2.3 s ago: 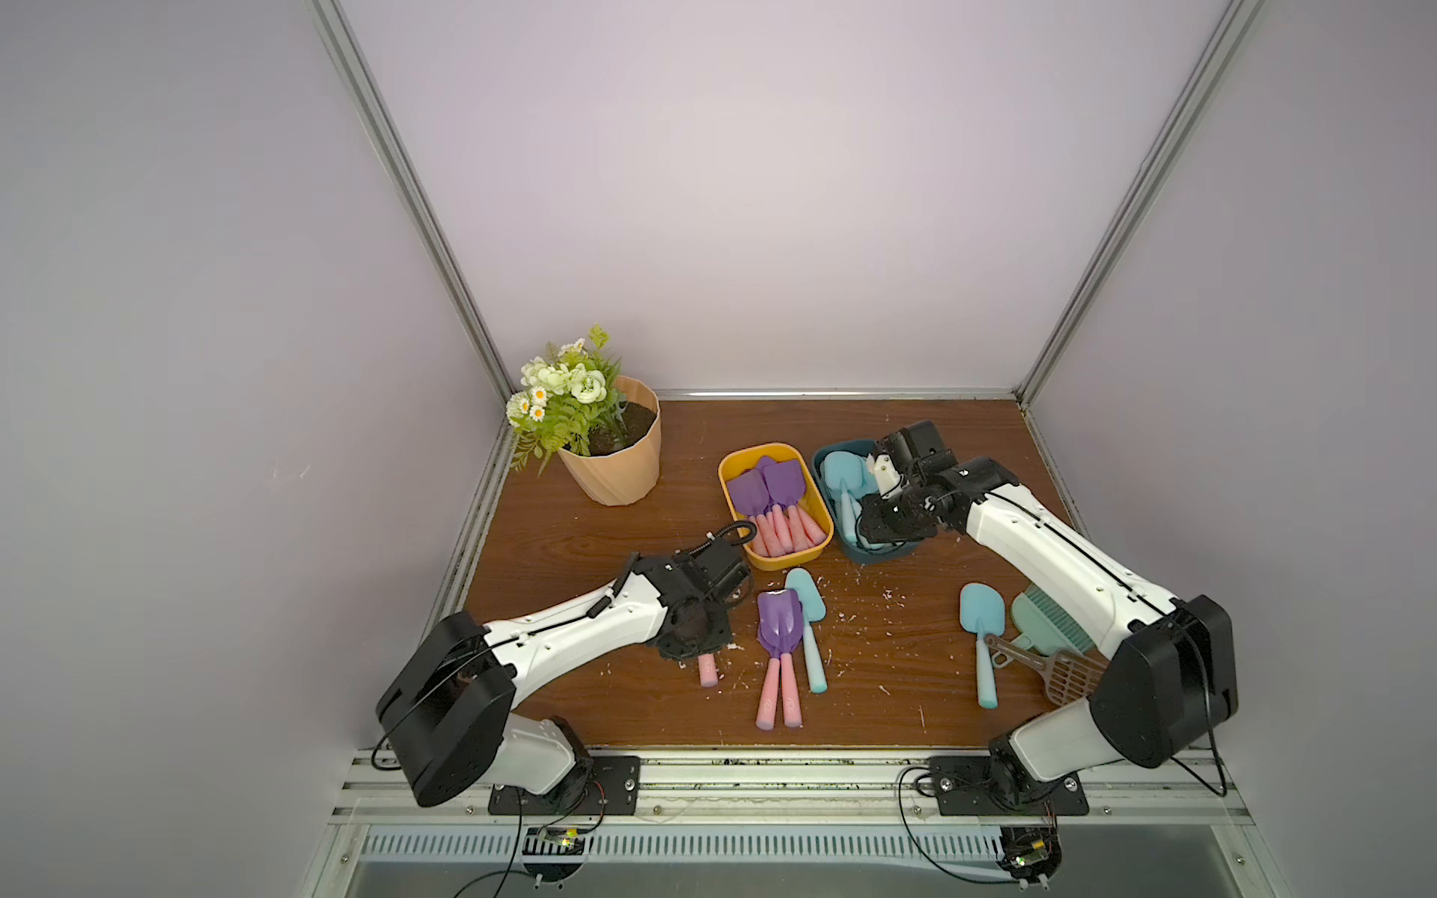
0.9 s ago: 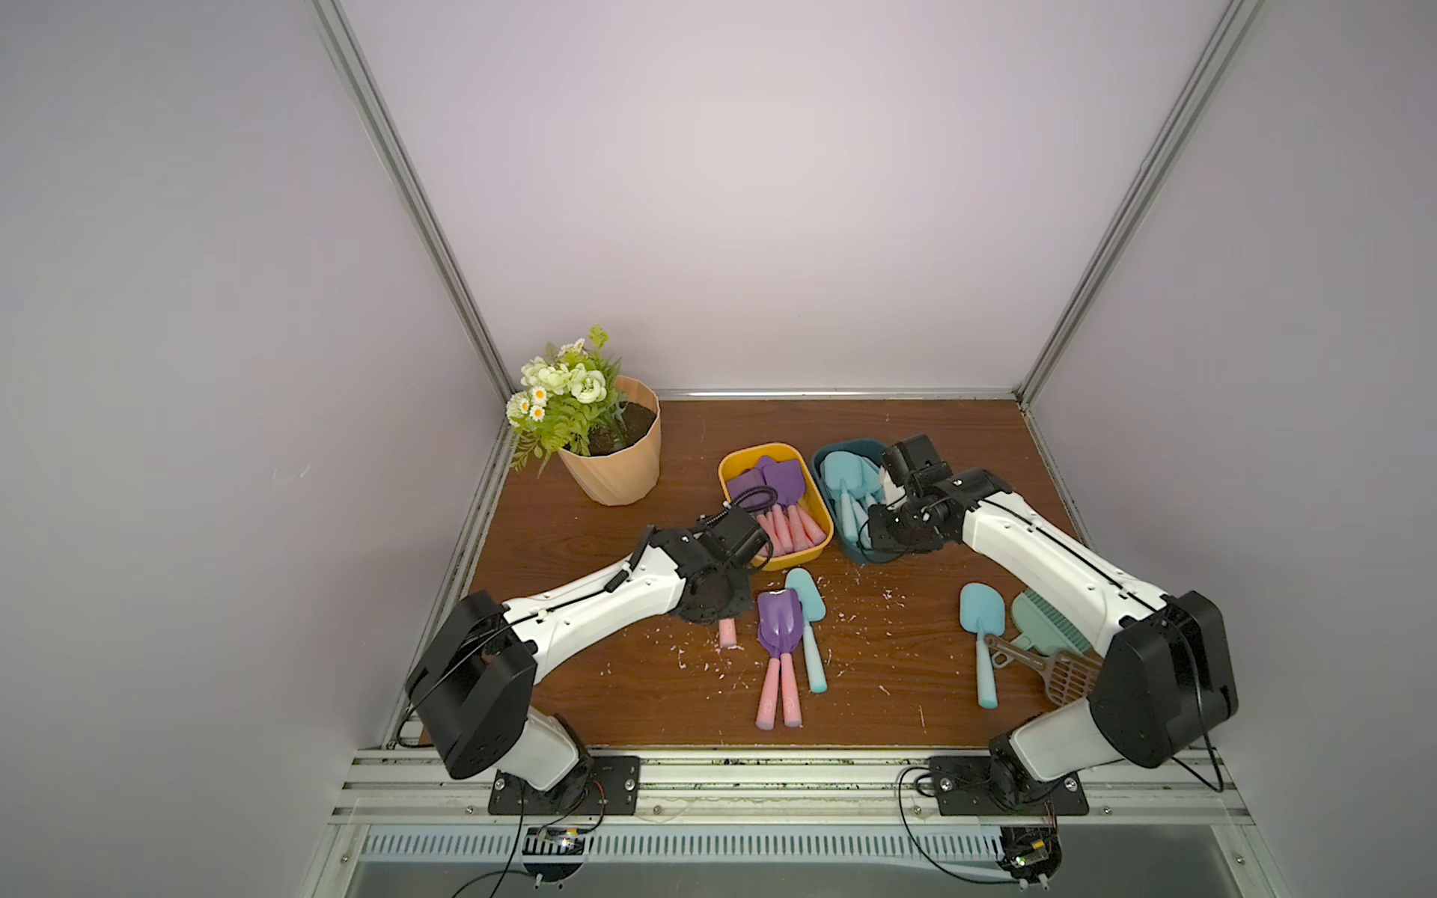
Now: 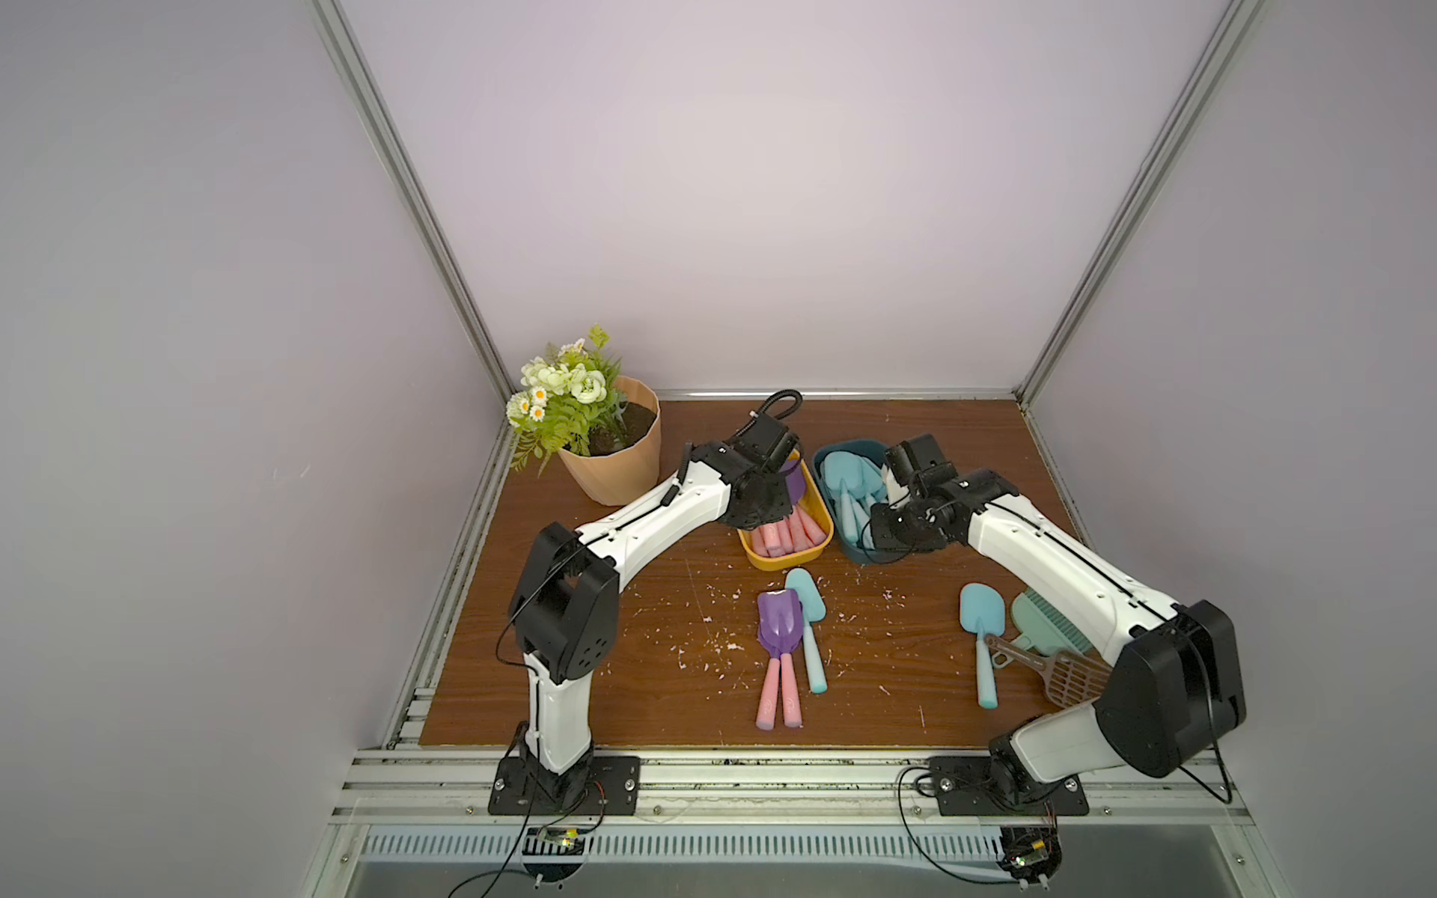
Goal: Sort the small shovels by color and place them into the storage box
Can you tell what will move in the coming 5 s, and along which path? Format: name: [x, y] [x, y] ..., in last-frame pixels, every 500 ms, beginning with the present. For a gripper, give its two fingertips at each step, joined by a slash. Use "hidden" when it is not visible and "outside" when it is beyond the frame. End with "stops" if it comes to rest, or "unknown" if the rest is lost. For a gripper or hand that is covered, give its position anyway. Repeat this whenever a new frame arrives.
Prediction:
light blue shovel: [808, 620] [808, 620] [808, 620] [807, 621] [806, 622] [824, 619] [858, 557] [871, 473] [871, 481] stops
robot's left gripper: [767, 515]/[777, 513] [759, 527]/[768, 524] [751, 516]/[780, 507] [739, 534]/[769, 525] [710, 545]/[741, 533] [710, 549]/[740, 538] [714, 549]/[743, 538] [713, 559]/[742, 546] [708, 566]/[737, 552] [710, 617]/[742, 606] [763, 688]/[799, 690]
robot's right gripper: [870, 536]/[891, 536] [874, 537]/[895, 537] [877, 556]/[898, 557] [824, 640]/[845, 634] [803, 665]/[825, 658] [845, 671]/[857, 668] [843, 619]/[855, 616] [867, 505]/[879, 505] [885, 504]/[902, 504] [898, 500]/[920, 501] [886, 527]/[907, 529]

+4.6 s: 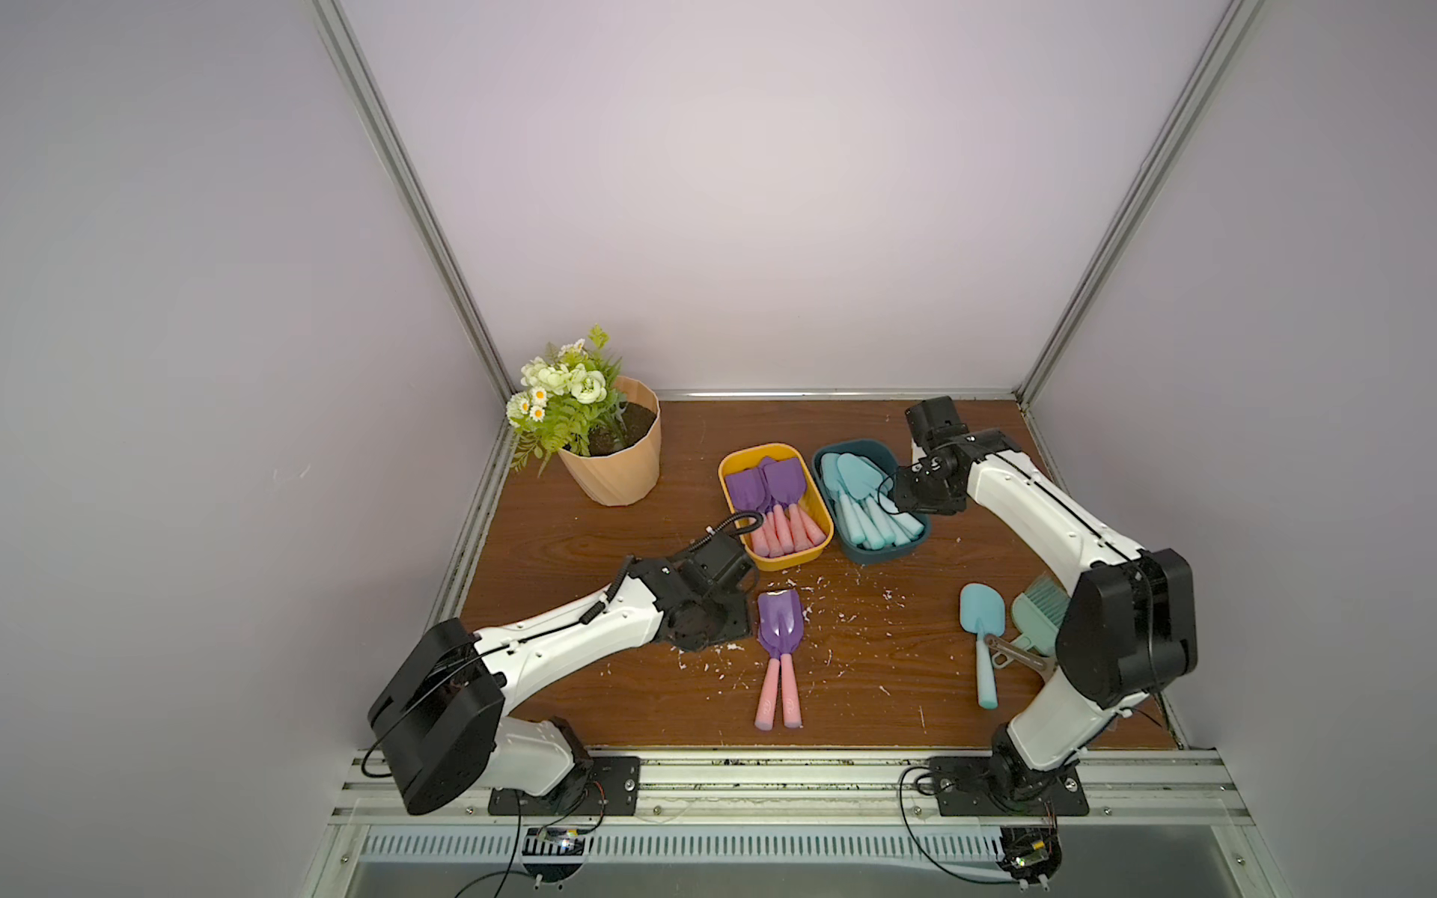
purple shovel with pink handle: [784, 647] [788, 648] [792, 649] [793, 651] [794, 654] [777, 591] [748, 483] [763, 501] [765, 507] [766, 507] hidden
robot's left gripper: [717, 634]/[751, 626] [774, 687]/[810, 690] [790, 684]/[823, 689] [803, 693]/[832, 698] [792, 708]/[815, 712] [802, 689]/[816, 692] [764, 539]/[777, 536] [770, 534]/[782, 532] [783, 541]/[806, 535] [784, 531]/[812, 524] [775, 547]/[801, 540]
robot's right gripper: [900, 500]/[922, 501] [884, 527]/[905, 529] [887, 535]/[908, 536] [886, 534]/[906, 536] [884, 530]/[905, 533] [885, 531]/[905, 533] [893, 524]/[914, 526] [893, 524]/[914, 526] [898, 526]/[921, 529] [951, 591]/[978, 604] [960, 617]/[982, 636]

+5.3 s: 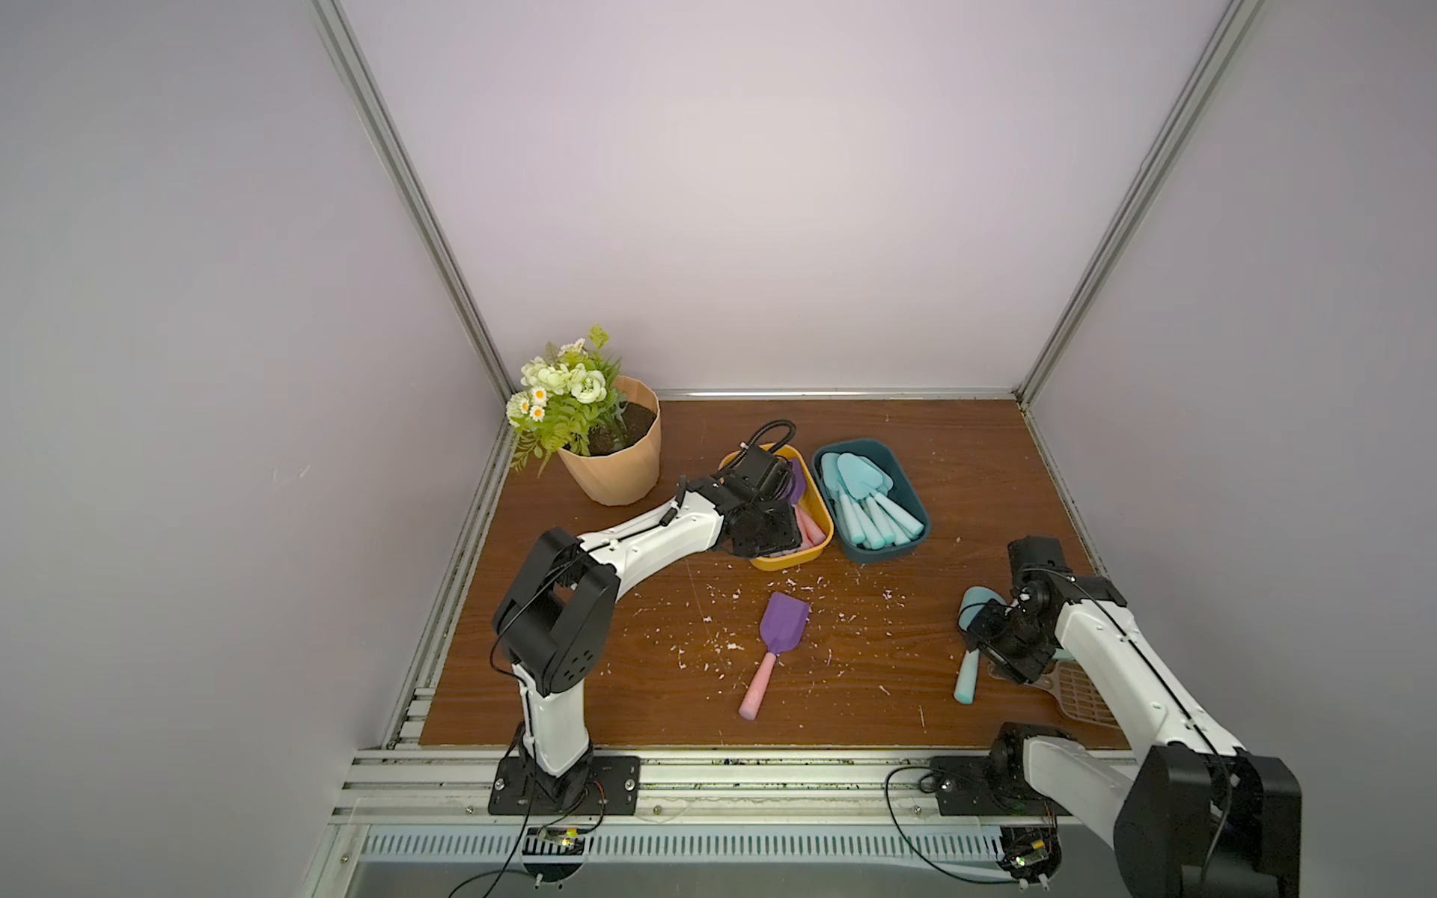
purple shovel with pink handle: [777, 647] [777, 647] [777, 647] [777, 647] [777, 647] [777, 647] [779, 650] [779, 626] [765, 523] [761, 501] [761, 505]
light blue shovel: [974, 635] [968, 633] [968, 550] [887, 471] [876, 488] stops
robot's left gripper: [778, 547]/[803, 540] [778, 548]/[804, 541] [745, 581]/[772, 576] [731, 647]/[761, 643] [734, 667]/[765, 664] [738, 676]/[770, 673] [749, 695]/[778, 695] [758, 685]/[772, 685] [771, 525]/[784, 522] [771, 537]/[783, 533] [762, 535]/[787, 527]
robot's right gripper: [967, 643]/[989, 664] [940, 662]/[953, 673] [945, 571]/[956, 578] [884, 505]/[895, 506] [878, 522]/[889, 522] [886, 518]/[909, 516] [897, 515]/[921, 515] [901, 512]/[924, 513] stops

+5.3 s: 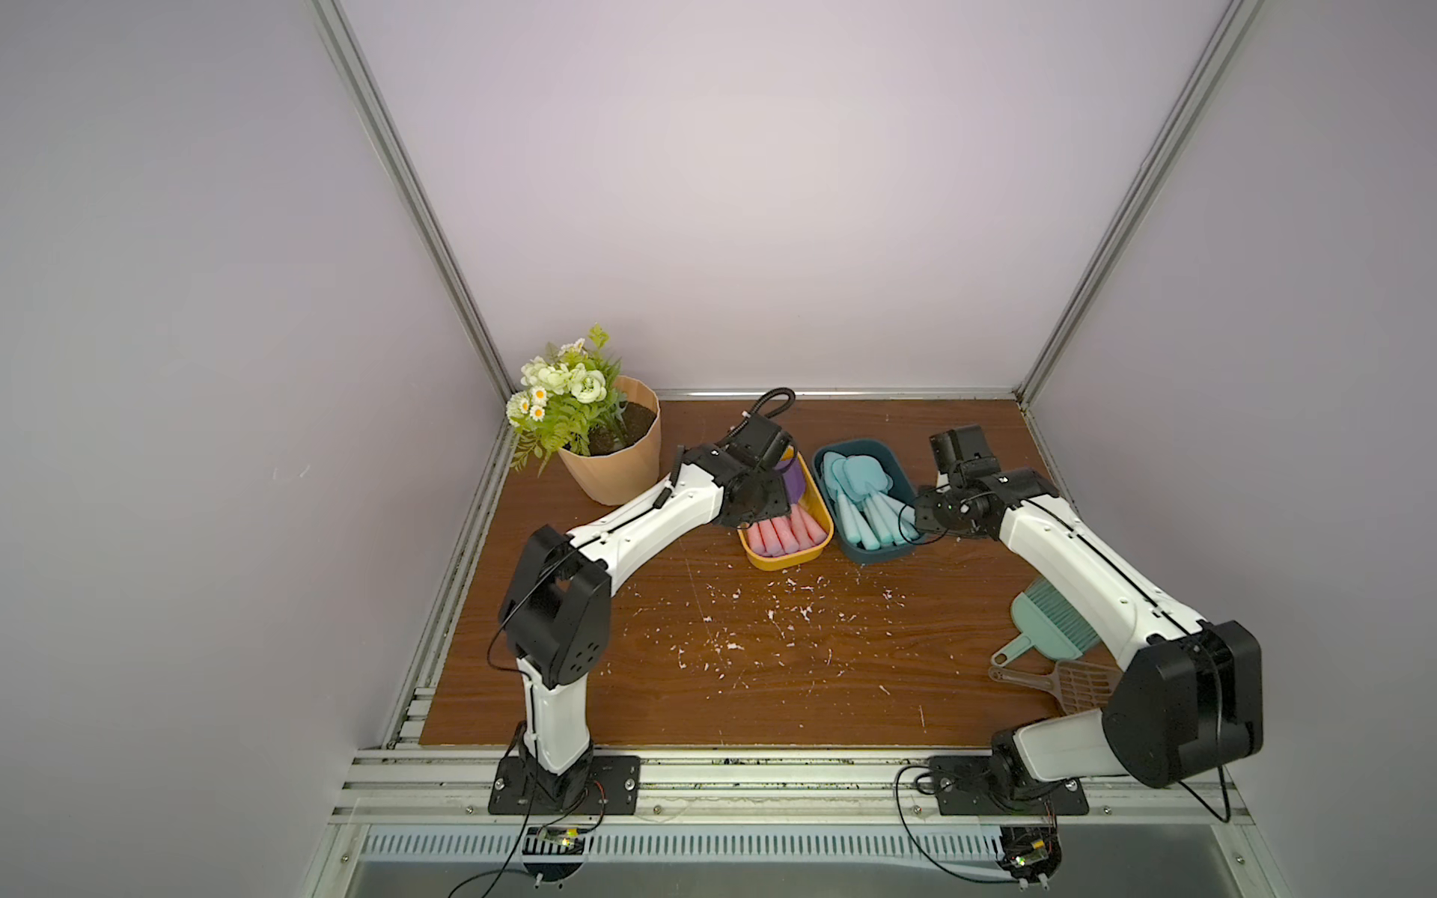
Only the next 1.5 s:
robot's left gripper: [749, 512]/[781, 503] [591, 523]/[647, 506] [538, 546]/[592, 527] [548, 533]/[602, 520]
robot's right gripper: [926, 512]/[951, 517] [988, 523]/[1047, 551] [973, 544]/[1027, 567] [941, 527]/[996, 536]

